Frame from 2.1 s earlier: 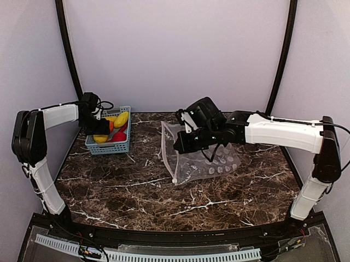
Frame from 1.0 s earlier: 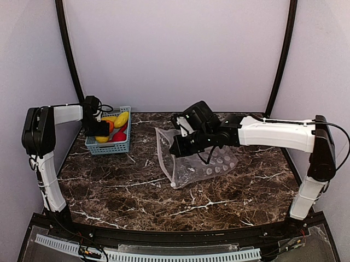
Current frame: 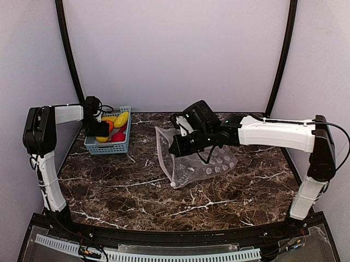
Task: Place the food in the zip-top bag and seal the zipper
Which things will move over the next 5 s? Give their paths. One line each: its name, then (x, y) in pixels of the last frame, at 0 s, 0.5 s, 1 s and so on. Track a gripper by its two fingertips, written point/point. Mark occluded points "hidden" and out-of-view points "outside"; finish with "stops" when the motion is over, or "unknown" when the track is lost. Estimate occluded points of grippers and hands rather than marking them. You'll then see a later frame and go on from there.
clear zip-top bag: (192, 156) (192, 155) (193, 151) (193, 147) (192, 146) (192, 149) (192, 150) (190, 151) (188, 150) stops
round yellow lemon: (102, 136) (99, 117) (138, 115) (155, 125) (161, 134) (162, 140) (168, 147) (187, 162) (211, 165) (216, 165) (216, 165)
left gripper: (97, 138)/(108, 136) (102, 119)/(105, 114) (142, 117)/(139, 113) (156, 129)/(153, 125) (163, 136)/(159, 131) (165, 142)/(161, 137) (169, 149)/(165, 144) (167, 152)/(168, 147) (165, 144)/(165, 139) (149, 127)/(149, 123) (131, 121)/(131, 117)
right gripper: (169, 152)/(170, 150) (169, 151)/(170, 149) (170, 145)/(170, 143) (170, 140)/(171, 137) (172, 136)/(172, 134) (168, 134)/(169, 131) (166, 133)/(166, 131) (166, 134)/(166, 131) (167, 135)/(167, 133) (168, 135)/(168, 133) (170, 135)/(170, 132)

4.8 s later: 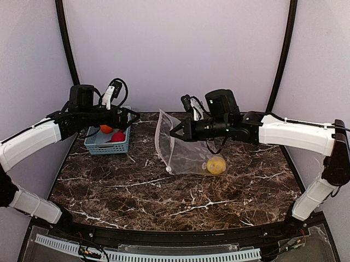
red apple: (118, 138) (118, 138) (118, 138) (118, 138) (117, 137) (116, 136) (113, 126) (122, 113) (146, 114) (160, 127) (162, 133)
left gripper: (139, 117)/(139, 114) (122, 126)/(123, 122) (115, 133)/(120, 129) (114, 138)/(122, 133) (113, 140)/(123, 136) (112, 138)/(121, 134) (112, 127)/(118, 123) (123, 115)/(123, 110) (145, 117)/(143, 113) (159, 129)/(156, 124) (163, 134)/(160, 130)

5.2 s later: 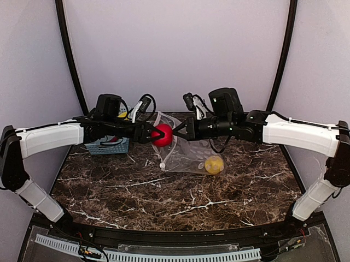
red apple: (162, 135) (164, 143) (203, 168) stops
orange: hidden hidden hidden hidden (107, 127) (107, 127) (107, 127) (107, 127) (108, 127) (107, 127) (101, 116)
left gripper: (165, 136)/(161, 132) (166, 144)/(163, 139) (166, 146)/(167, 142) (162, 137)/(163, 133) (131, 114)/(132, 109) (115, 118)/(118, 113) (108, 123)/(115, 120) (104, 127)/(115, 124) (103, 128)/(114, 125) (103, 128)/(113, 126) (102, 120)/(106, 115)

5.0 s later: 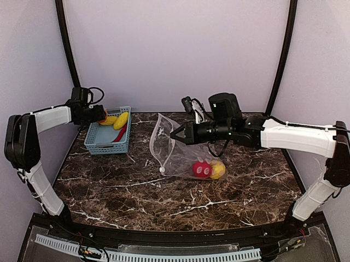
orange: (101, 116) (124, 108) (149, 122) (162, 140) (175, 153) (189, 167) stops
left gripper: (102, 119)/(106, 114) (126, 110)/(123, 105) (149, 126)/(146, 121) (163, 144)/(160, 139) (165, 154)/(165, 149) (168, 165)/(170, 160) (164, 151)/(166, 146) (153, 133)/(155, 129) (128, 117)/(130, 112) (115, 118)/(119, 114) (116, 122)/(122, 118)

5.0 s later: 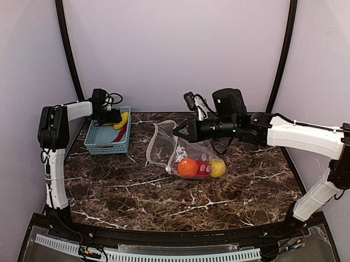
elongated yellow mango: (121, 121) (121, 121) (122, 121) (123, 121) (128, 126) (133, 131) (140, 142) (151, 148) (161, 145) (170, 153) (173, 156)
left gripper: (116, 123)/(122, 118) (118, 125)/(125, 121) (118, 125)/(125, 121) (119, 125)/(126, 122) (125, 131)/(128, 127) (130, 136)/(131, 132) (136, 147)/(135, 142) (148, 150)/(146, 145) (161, 146)/(159, 141) (168, 147)/(168, 141) (166, 142)/(168, 138)

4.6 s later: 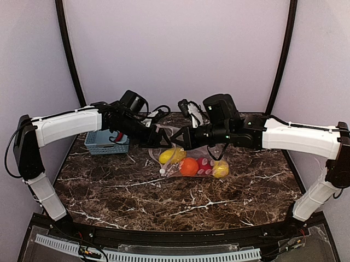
clear zip-top bag: (187, 153) (187, 154) (187, 154) (185, 149) (186, 142) (192, 139) (191, 140) (191, 137) (191, 134) (191, 140) (190, 140)
round yellow lemon: (220, 169) (220, 168) (220, 168) (216, 167) (212, 158) (211, 146) (211, 145) (211, 146) (209, 152) (202, 167) (201, 168)
red apple: (204, 166) (204, 166) (205, 165) (201, 165) (199, 158) (201, 150) (201, 149) (200, 149) (197, 150) (189, 159) (186, 161)
orange: (189, 167) (189, 167) (190, 167) (188, 165) (191, 160) (199, 156) (198, 156) (197, 154) (199, 151) (203, 154) (201, 151)
elongated yellow mango: (172, 156) (174, 157) (174, 158) (173, 155) (181, 146) (193, 140) (192, 141) (192, 139) (192, 139) (189, 147) (186, 148)
left gripper: (170, 147)/(170, 141) (162, 144)/(163, 140) (155, 153)/(156, 149) (160, 135)/(161, 131) (164, 120)/(164, 116) (163, 135)/(164, 130) (168, 148)/(168, 144) (174, 147)/(175, 144) (179, 135)/(179, 132) (177, 128)/(177, 125) (168, 123)/(169, 120)
right gripper: (170, 140)/(170, 138) (171, 139)/(171, 136) (171, 139)/(171, 136) (176, 128)/(176, 126) (186, 120)/(186, 118) (193, 124)/(193, 122) (188, 126)/(188, 124) (187, 123)/(187, 121) (191, 119)/(191, 117) (198, 118)/(198, 116) (194, 122)/(194, 120)

